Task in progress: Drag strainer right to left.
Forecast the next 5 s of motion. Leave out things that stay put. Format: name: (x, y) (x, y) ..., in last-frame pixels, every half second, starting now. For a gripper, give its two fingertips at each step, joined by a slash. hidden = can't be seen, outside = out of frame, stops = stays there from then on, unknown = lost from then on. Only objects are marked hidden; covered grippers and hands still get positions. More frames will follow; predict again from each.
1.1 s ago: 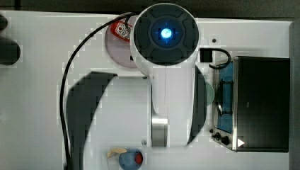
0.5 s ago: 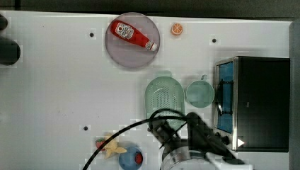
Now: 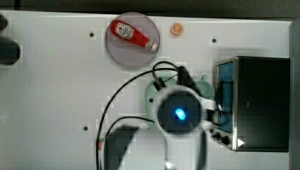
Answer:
green oval strainer: (165, 103) (165, 103) (164, 104) (162, 104) (149, 103) (134, 104) (119, 105) (99, 104) (83, 103) (69, 103) (56, 102)
gripper: (176, 113)/(161, 89) (161, 120)/(157, 100) (155, 115)/(152, 95) (151, 117)/(150, 98) (135, 115)/(134, 97) (124, 115)/(123, 96) (106, 118)/(107, 99) (84, 112)/(85, 93) (67, 113)/(67, 94) (54, 113)/(55, 94) (48, 115)/(48, 96)

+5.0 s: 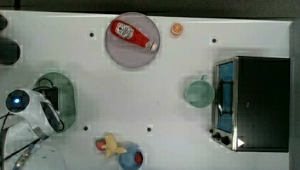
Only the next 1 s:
gripper: (49, 116)/(49, 97) (58, 120)/(56, 100) (95, 91)/(82, 62)

